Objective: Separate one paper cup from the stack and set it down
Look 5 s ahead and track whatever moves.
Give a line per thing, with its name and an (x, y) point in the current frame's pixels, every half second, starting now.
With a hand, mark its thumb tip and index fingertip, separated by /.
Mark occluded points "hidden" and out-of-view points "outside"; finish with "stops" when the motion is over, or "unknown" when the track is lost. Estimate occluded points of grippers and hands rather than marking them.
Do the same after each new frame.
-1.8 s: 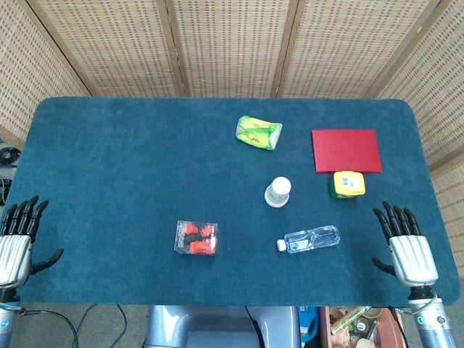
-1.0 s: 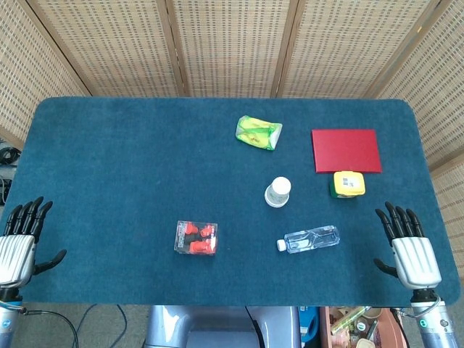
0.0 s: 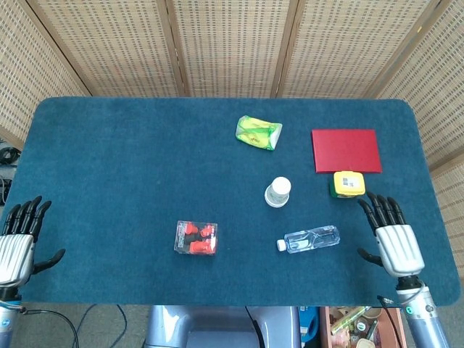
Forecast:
stack of white paper cups: (278, 192) (278, 192) (278, 192) (278, 192) (278, 192) (277, 194) (272, 193) (269, 187) (253, 186) (233, 184) (223, 179)
single white paper cup: (278, 194) (278, 194) (278, 194) (278, 194) (278, 194) (276, 196) (270, 194) (267, 188) (250, 186) (229, 185) (219, 180)
left robot hand: (64, 250)/(50, 202) (63, 249)/(49, 201) (62, 249)/(49, 201) (63, 249)/(50, 201) (65, 249)/(53, 201) (65, 249)/(52, 201) (65, 248)/(52, 200) (67, 248)/(54, 201) (69, 249)/(57, 202) (72, 248)/(59, 201) (81, 243)/(65, 196)
right robot hand: (359, 250)/(359, 200) (319, 229)/(312, 182) (291, 214)/(277, 171) (284, 208)/(270, 171) (285, 207)/(273, 173) (284, 207)/(272, 176) (277, 205)/(271, 177) (271, 199)/(274, 173) (253, 199)/(260, 172) (233, 198)/(240, 170) (223, 193)/(230, 165)

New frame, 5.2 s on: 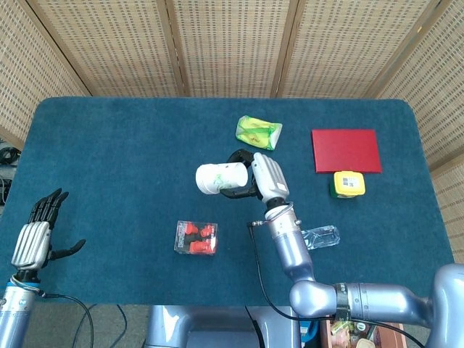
stack of white paper cups: (221, 178) (219, 178) (218, 179) (213, 180) (207, 181) (209, 181) (210, 182) (212, 183) (213, 183) (215, 183) (228, 179)
single white paper cup: (217, 178) (215, 179) (213, 180) (209, 181) (203, 182) (205, 182) (207, 183) (208, 184) (209, 184) (207, 184) (189, 180)
left robot hand: (85, 241)/(67, 193) (120, 216)/(109, 181) (152, 210)/(148, 182) (167, 207)/(165, 183) (174, 204)/(171, 185) (187, 203)/(183, 187) (193, 200)/(188, 185) (195, 198)/(190, 182) (198, 197)/(192, 181) (195, 197)/(189, 181) (177, 194)/(171, 179)
right robot hand: (221, 191)/(228, 163) (219, 192)/(226, 164) (218, 193)/(224, 164) (214, 193)/(220, 165) (208, 194)/(214, 167) (210, 195)/(215, 167) (211, 196)/(217, 168) (212, 196)/(217, 169) (214, 196)/(219, 169) (216, 196)/(221, 168) (226, 192)/(232, 165)

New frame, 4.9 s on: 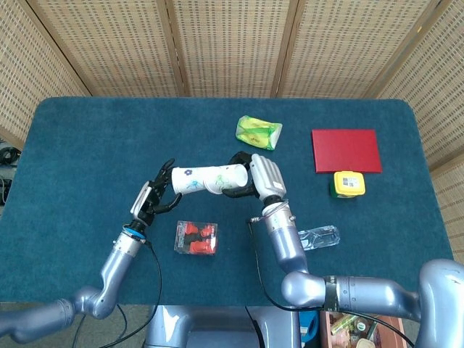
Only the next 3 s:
stack of white paper cups: (225, 178) (246, 182) (274, 192) (293, 197) (298, 198) (273, 204) (267, 206)
single white paper cup: (193, 180) (162, 179) (142, 189) (147, 204) (163, 210) (167, 212) (167, 212)
left robot hand: (180, 194)/(174, 178) (162, 193)/(155, 183) (144, 202)/(139, 194) (138, 211)/(139, 198) (135, 215)/(132, 178) (116, 218)/(109, 171) (80, 236)/(72, 190)
right robot hand: (223, 191)/(229, 165) (244, 195)/(250, 169) (273, 205)/(278, 178) (293, 210)/(296, 183) (303, 215)/(303, 179) (316, 214)/(314, 174) (357, 220)/(357, 179)

